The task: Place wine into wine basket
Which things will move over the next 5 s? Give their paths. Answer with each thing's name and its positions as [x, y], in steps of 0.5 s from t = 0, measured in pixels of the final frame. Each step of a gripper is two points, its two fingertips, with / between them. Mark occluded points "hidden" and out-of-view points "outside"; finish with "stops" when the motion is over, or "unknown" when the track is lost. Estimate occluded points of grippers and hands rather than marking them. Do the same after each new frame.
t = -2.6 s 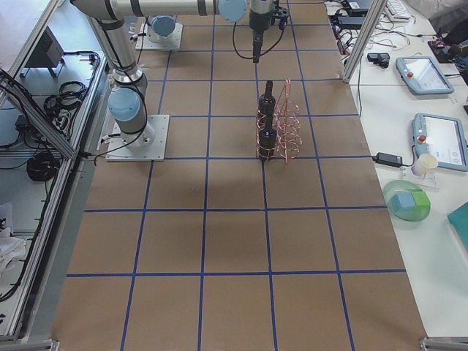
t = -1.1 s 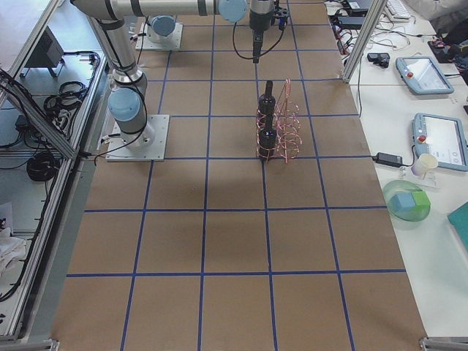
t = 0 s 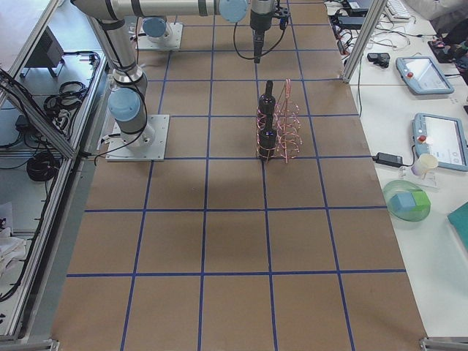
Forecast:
dark wine bottle: hidden hidden hidden [233, 53] [238, 56] [239, 57] stops
robot's left gripper: outside [248, 6]/[250, 10] [235, 22]/[238, 25] [234, 29]/[238, 33] [237, 32]/[241, 35] [240, 34]/[243, 37] [240, 34]/[244, 37] [240, 35]/[244, 38] [240, 36]/[244, 39] [239, 34]/[245, 40] [242, 21]/[249, 31]

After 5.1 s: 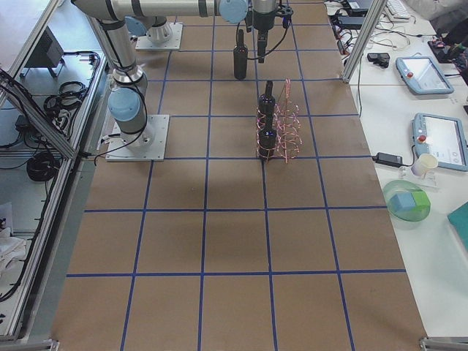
robot's left gripper: [244, 15]/[250, 26] outside outside outside outside outside outside outside outside outside outside
robot's right gripper: [263, 49]/[261, 62] [261, 43]/[260, 57] [251, 28]/[251, 41] [242, 23]/[242, 35] [242, 28]/[243, 39] [242, 34]/[242, 43] [241, 35]/[242, 43] [240, 38]/[241, 42] [242, 37]/[243, 41] [248, 36]/[249, 40] [245, 41]/[245, 46]

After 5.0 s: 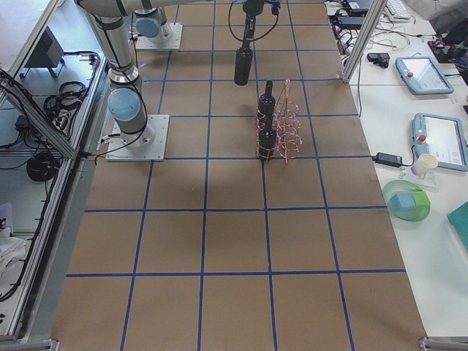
dark wine bottle: [244, 63] [250, 72] [256, 82] [263, 92] [266, 98] [269, 103] [271, 108] [270, 111] [270, 113] [271, 115] [273, 117]
robot's right gripper: [245, 41]/[245, 46] [245, 54]/[245, 59] [255, 60]/[257, 65] [265, 66]/[267, 71] [270, 73]/[273, 79] [274, 78]/[276, 84] [273, 82]/[276, 88] [273, 84]/[275, 90] [273, 88]/[275, 93] [271, 91]/[274, 97] [277, 94]/[279, 99]

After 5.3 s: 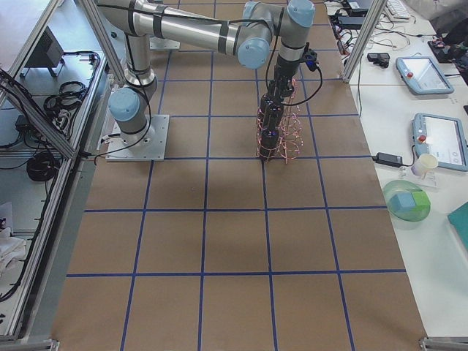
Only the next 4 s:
robot's right gripper: [278, 95]/[280, 100] [274, 98]/[277, 103] [272, 100]/[274, 106] [270, 102]/[272, 108] [270, 101]/[273, 108] [269, 90]/[274, 101] [264, 67]/[269, 83] [257, 48]/[259, 63] [253, 40]/[255, 54]

